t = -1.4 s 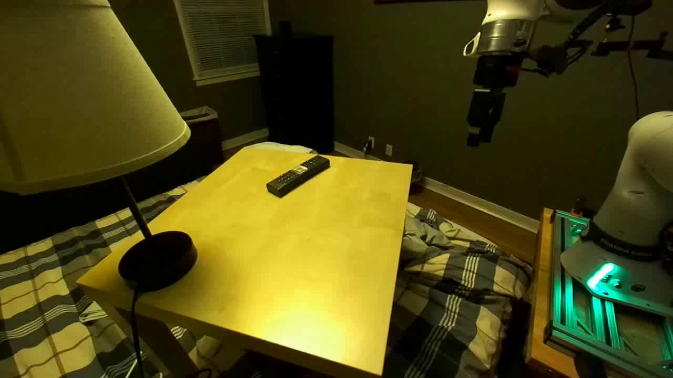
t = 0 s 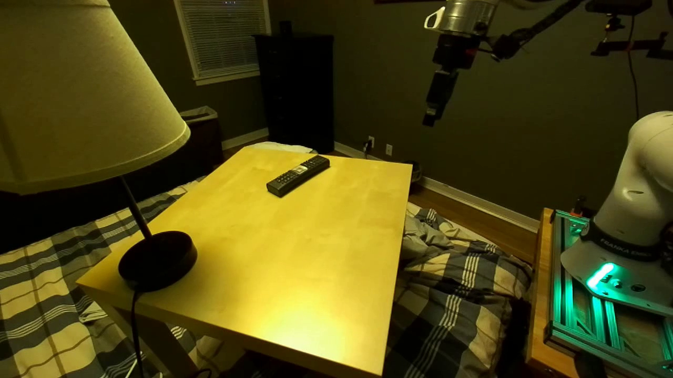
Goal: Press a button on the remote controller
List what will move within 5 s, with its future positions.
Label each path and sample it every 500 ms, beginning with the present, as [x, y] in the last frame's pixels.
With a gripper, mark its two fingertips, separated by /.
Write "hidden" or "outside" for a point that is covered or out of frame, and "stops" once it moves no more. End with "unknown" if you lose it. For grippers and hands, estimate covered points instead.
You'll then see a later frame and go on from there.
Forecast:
gripper: [437, 119]/[429, 127] [374, 112]/[367, 124] [340, 119]/[333, 129] [321, 129]/[319, 131] [316, 142]/[316, 142] [316, 152]/[316, 153] stops

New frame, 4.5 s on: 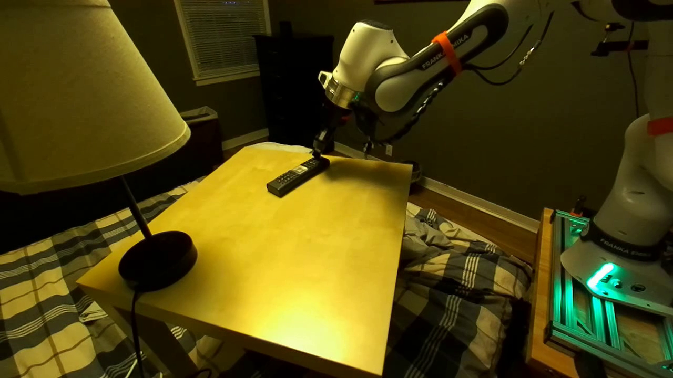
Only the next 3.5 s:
gripper: [316, 156]/[316, 156] [314, 156]/[314, 156] [314, 157]/[313, 157] [314, 157]/[314, 157] [314, 158]/[314, 158] [314, 158]/[314, 158] [315, 148]/[315, 148] [345, 118]/[342, 120]

